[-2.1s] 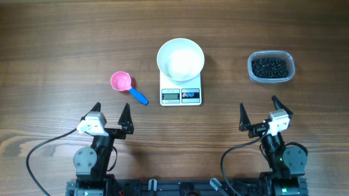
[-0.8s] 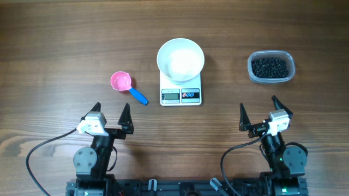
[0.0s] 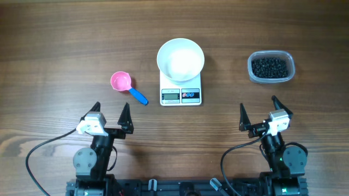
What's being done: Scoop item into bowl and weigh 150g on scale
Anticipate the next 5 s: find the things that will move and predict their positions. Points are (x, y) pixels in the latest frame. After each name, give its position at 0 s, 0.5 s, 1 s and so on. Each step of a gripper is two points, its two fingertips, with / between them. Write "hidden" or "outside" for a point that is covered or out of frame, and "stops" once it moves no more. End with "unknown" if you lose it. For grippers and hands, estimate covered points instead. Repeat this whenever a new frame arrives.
pink scoop with blue handle: (127, 87) (127, 87) (127, 87) (127, 87) (127, 87) (127, 87) (127, 87) (126, 88) (127, 88) (118, 82) (121, 83)
robot's left gripper: (99, 103)/(126, 105) (95, 100)/(124, 103) (79, 100)/(109, 93) (94, 90)/(122, 79) (104, 92)/(123, 80) (108, 89)/(121, 79) (111, 87)/(120, 80) (116, 88)/(116, 88) (115, 89)/(115, 89) (106, 87)/(106, 87) (110, 91)/(110, 91)
robot's right gripper: (242, 104)/(272, 96) (242, 104)/(272, 96) (242, 104)/(272, 96) (242, 104)/(272, 96) (242, 104)/(272, 96) (242, 104)/(272, 96) (242, 104)/(272, 96) (242, 104)/(272, 96) (242, 104)/(272, 96) (242, 104)/(272, 96) (244, 102)/(260, 101)

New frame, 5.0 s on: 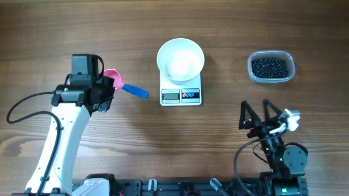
pink scoop with blue handle: (121, 83) (122, 84) (125, 85) (156, 83) (175, 86) (182, 87) (183, 88) (182, 88) (182, 88) stops
robot's left gripper: (110, 91)/(110, 91) (110, 93)/(110, 93) (116, 93)/(116, 93) (147, 87)/(147, 86) (165, 91)/(165, 90) (171, 93)/(171, 93) (170, 92)/(170, 92) (170, 92)/(170, 92) (170, 92)/(170, 92) (169, 94)/(169, 93) (168, 95)/(168, 94)
robot's right gripper: (244, 102)/(262, 100) (237, 107)/(245, 105) (222, 108)/(233, 106) (209, 108)/(216, 104) (193, 102)/(201, 98) (187, 95)/(192, 95) (187, 94)/(190, 94) (187, 95)/(189, 95) (186, 97)/(187, 97) stops

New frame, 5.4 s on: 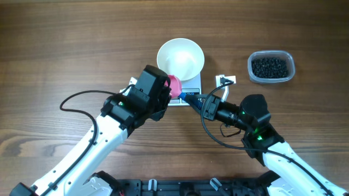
robot's left gripper: (168, 96)/(168, 96) (168, 96)/(168, 96) (164, 103)/(170, 90) (161, 94)/(164, 86) (161, 96)/(166, 87) (164, 93)/(164, 93) (164, 92)/(165, 92) (163, 96)/(163, 96) stops

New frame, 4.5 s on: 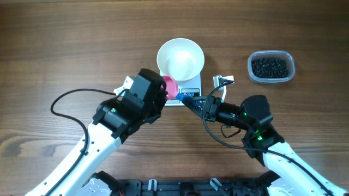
pink scoop with blue handle: (177, 92) (176, 93) (177, 89) (188, 87) (219, 78) (244, 71) (251, 74) (266, 76) (273, 76) (270, 76) (267, 75)
robot's left gripper: (162, 96)/(163, 96) (162, 97)/(162, 97) (159, 102)/(165, 92) (147, 99)/(155, 80) (124, 84)/(140, 62) (122, 87)/(139, 65) (130, 78)/(131, 77) (144, 77)/(144, 77) (171, 89)/(171, 89) (178, 96)/(178, 96) (186, 98)/(186, 98)
robot's right gripper: (184, 100)/(185, 101) (184, 100)/(185, 100) (185, 99)/(185, 99) (190, 96)/(190, 96) (231, 88)/(231, 88) (249, 82)/(250, 82) (250, 87)/(251, 87) (270, 93)/(271, 93) (274, 90)/(275, 90) (270, 84)/(270, 84) (269, 83)/(270, 83)

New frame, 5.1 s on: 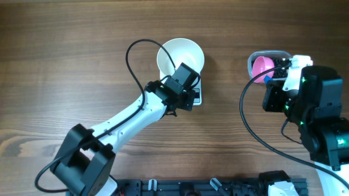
pink scoop with blue handle: (267, 75) (267, 74) (267, 73) (267, 73) (267, 73) (267, 73) (267, 73) (267, 73) (267, 73) (267, 71) (267, 65)
robot's left gripper: (186, 97)/(186, 97) (188, 96)/(188, 96) (188, 94)/(188, 94) (188, 93)/(188, 93) (188, 95)/(188, 95) (187, 95)/(187, 95) (187, 94)/(187, 94) (187, 94)/(187, 94) (187, 94)/(187, 94) (182, 100)/(182, 100) (153, 99)/(178, 105)
robot's right gripper: (269, 83)/(270, 83) (269, 83)/(270, 83) (269, 82)/(269, 82) (269, 81)/(270, 81) (269, 81)/(270, 81) (269, 81)/(270, 81) (269, 81)/(270, 81) (269, 80)/(270, 80) (269, 80)/(270, 80) (269, 79)/(270, 79) (269, 74)/(270, 74)

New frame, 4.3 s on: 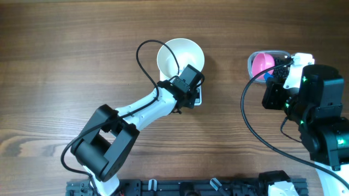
pink scoop with blue handle: (267, 73) (267, 68) (267, 62) (267, 63) (267, 64) (266, 65) (264, 66) (263, 67) (259, 65) (253, 62) (252, 59)
robot's left gripper: (185, 96)/(185, 96) (175, 100)/(177, 101) (139, 103)/(168, 112) (126, 94)/(152, 108) (128, 96)/(153, 111) (121, 90)/(144, 112) stops
robot's right gripper: (269, 80)/(270, 80) (269, 77)/(270, 77) (270, 69)/(271, 69) (269, 73)/(270, 73) (269, 74)/(270, 74) (269, 74)/(270, 74) (269, 74)/(270, 74) (265, 75)/(266, 75) (261, 73)/(261, 73) (256, 70)/(257, 70) (257, 59)/(257, 59)

